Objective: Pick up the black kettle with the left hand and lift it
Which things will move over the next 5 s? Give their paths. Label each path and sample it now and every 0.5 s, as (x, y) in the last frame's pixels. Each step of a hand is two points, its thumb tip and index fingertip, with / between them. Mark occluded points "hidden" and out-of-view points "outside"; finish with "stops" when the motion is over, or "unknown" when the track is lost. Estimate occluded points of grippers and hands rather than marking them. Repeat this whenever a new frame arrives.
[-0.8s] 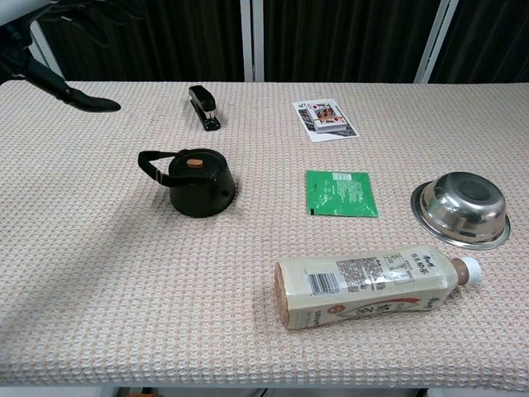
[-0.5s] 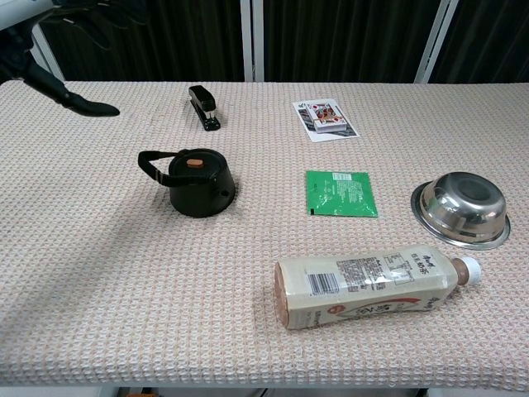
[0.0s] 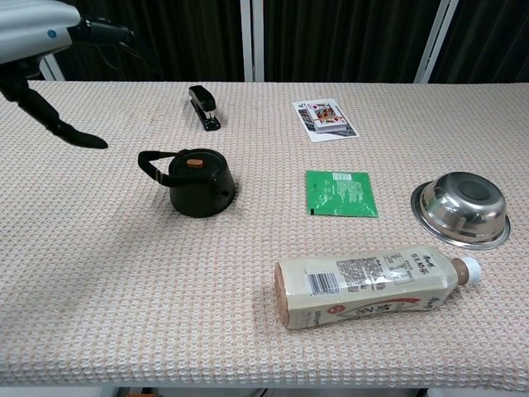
black kettle: (198, 181) (198, 181) (198, 181) (198, 182) (198, 183) (197, 183) (189, 184) (176, 187) (154, 196) (141, 198) (142, 151)
left robot hand: (107, 146)/(158, 71) (136, 198)/(179, 149) (140, 210)/(178, 164) (141, 222)/(177, 179) (137, 230)/(169, 189) (132, 240)/(156, 199) (126, 240)/(141, 201) (121, 236)/(123, 198) (129, 222)/(101, 181) (144, 187)/(106, 148) (171, 96)/(116, 78)

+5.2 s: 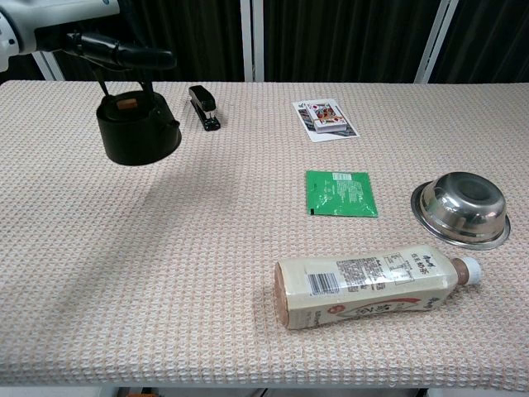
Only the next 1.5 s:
black kettle: (136, 122) (126, 112) (123, 102) (124, 104)
left robot hand: (175, 60)/(116, 48) (168, 31)/(110, 31) (167, 26)/(107, 23) (166, 57)/(106, 36)

